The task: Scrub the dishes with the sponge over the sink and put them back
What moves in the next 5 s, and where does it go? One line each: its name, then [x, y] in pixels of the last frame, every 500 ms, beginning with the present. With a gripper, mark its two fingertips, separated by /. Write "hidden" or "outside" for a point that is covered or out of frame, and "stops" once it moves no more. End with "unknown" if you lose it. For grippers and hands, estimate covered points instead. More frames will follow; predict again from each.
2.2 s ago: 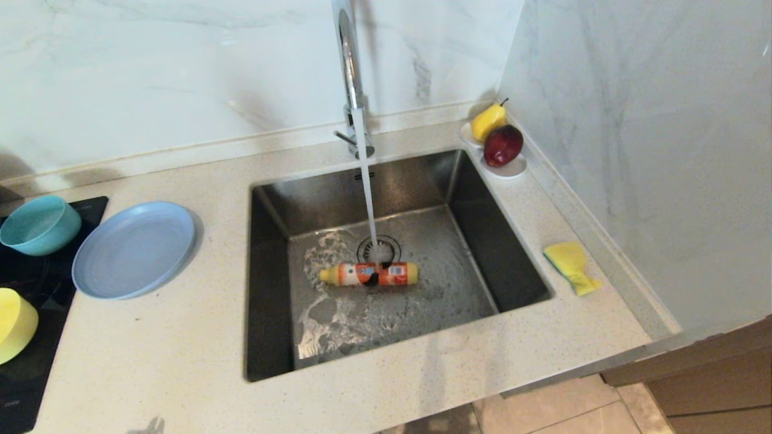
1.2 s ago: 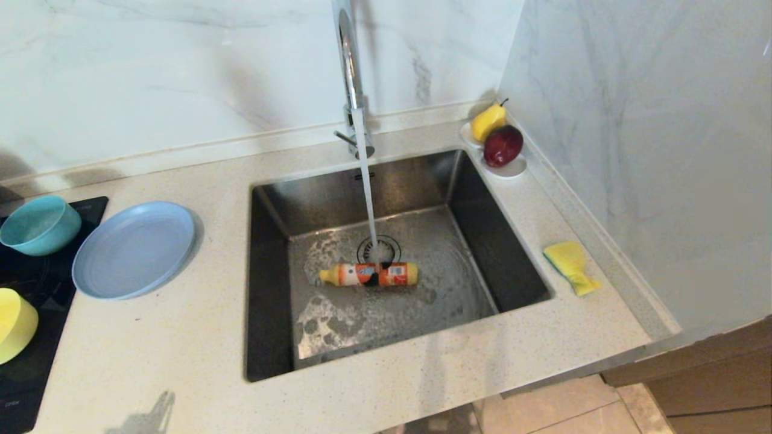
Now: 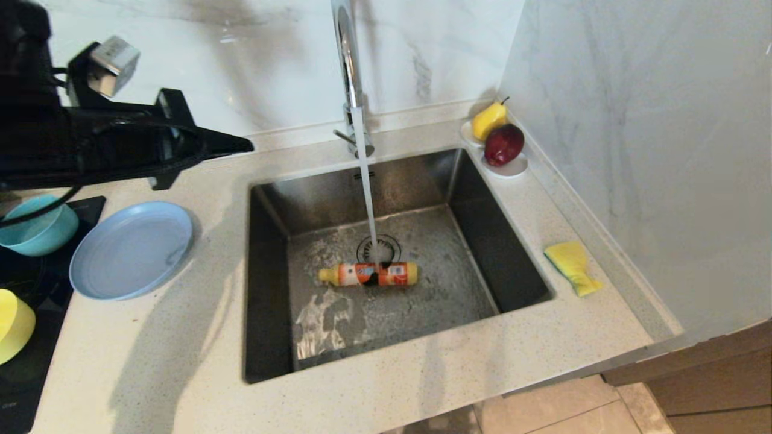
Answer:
robot's left gripper: [247, 146]/[248, 146] [309, 172]/[310, 172] [320, 181]/[321, 180] [327, 162]/[328, 162] [332, 150]/[333, 150] [334, 145]/[335, 145] [336, 140]/[337, 140] [337, 138]/[337, 137] [332, 132]/[332, 132] [328, 141]/[328, 140] [327, 142]/[328, 141]

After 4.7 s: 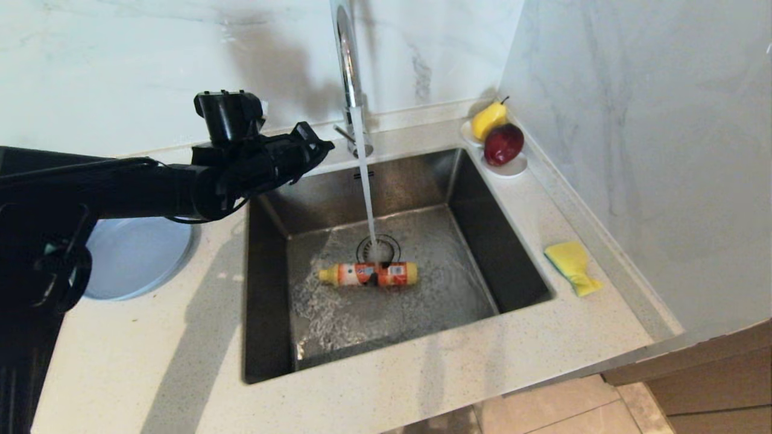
robot's left gripper: [327, 145]/[328, 145] [330, 141]/[330, 140] [337, 138]/[338, 138] [336, 132]/[336, 131] [334, 128]/[334, 128] [324, 124]/[324, 124] [320, 133]/[320, 132] [300, 155]/[300, 154] [256, 227]/[257, 227] [226, 262]/[227, 261] [227, 268]/[228, 267]

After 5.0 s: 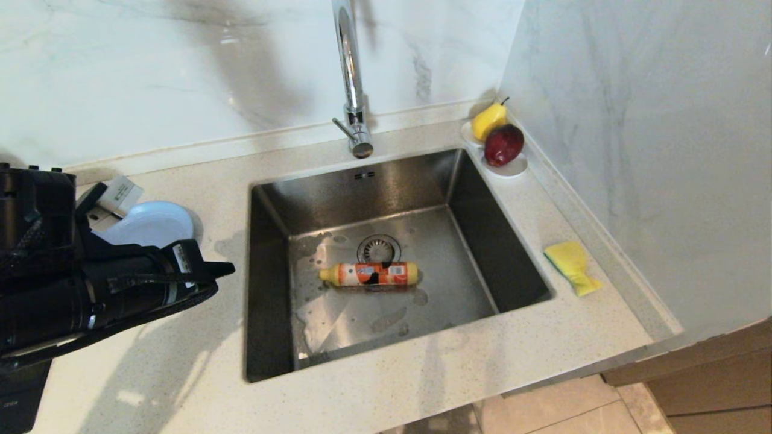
robot's left gripper: [227, 268]/[228, 267] [276, 256]/[277, 255] [312, 264]/[313, 264] [335, 270]/[336, 269] [344, 274]/[345, 274] [345, 271]/[361, 257] [339, 278]/[368, 250] [345, 271]/[377, 235] [359, 262]/[388, 222] [365, 255]/[391, 212] [361, 253]/[387, 210]

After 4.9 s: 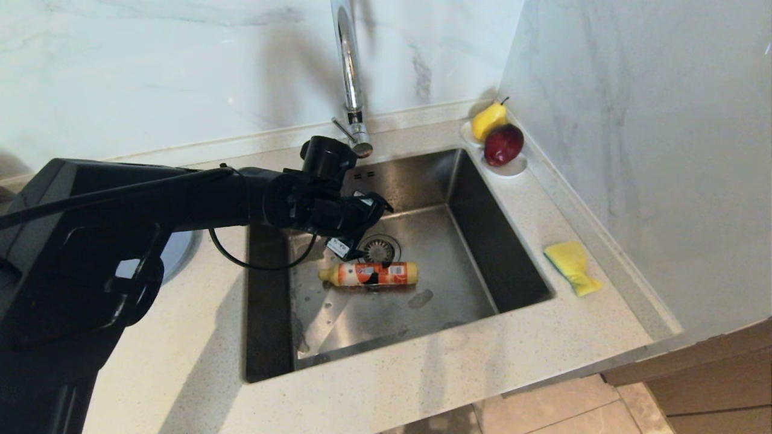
robot's left gripper: [361, 253]/[388, 210] [346, 256]/[381, 221] [329, 264]/[372, 238] [326, 270]/[370, 246] [323, 275]/[367, 252] [325, 271]/[369, 250] [327, 255]/[372, 238] [324, 249]/[372, 243] [332, 252]/[379, 244] [348, 278]/[388, 243] [340, 286]/[378, 247]

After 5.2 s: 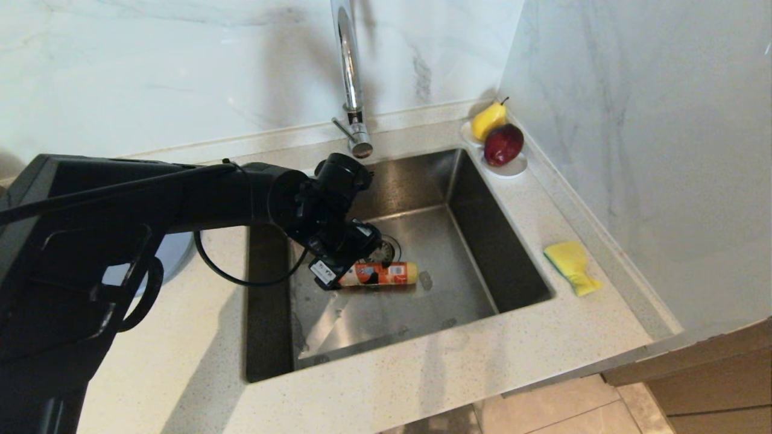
robot's left gripper: [339, 286]/[376, 246] [343, 284]/[380, 241] [338, 295]/[376, 252] [330, 293]/[367, 251] [327, 303]/[365, 263] [333, 298]/[368, 256] [343, 289]/[373, 245] [358, 280]/[386, 236] [366, 280]/[393, 237] [368, 284]/[394, 241] [368, 287]/[393, 244]

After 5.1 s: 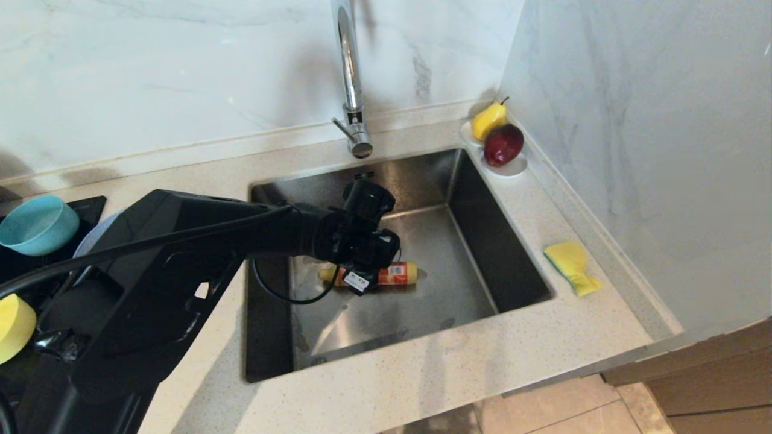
robot's left gripper: [368, 288]/[393, 245] [368, 288]/[393, 246] [367, 293]/[392, 252] [364, 299]/[390, 259] [363, 301]/[388, 261] [364, 302]/[389, 263] [366, 304]/[390, 265] [368, 305]/[392, 266] [367, 308]/[391, 270] [364, 312]/[390, 275] [363, 314]/[390, 278]

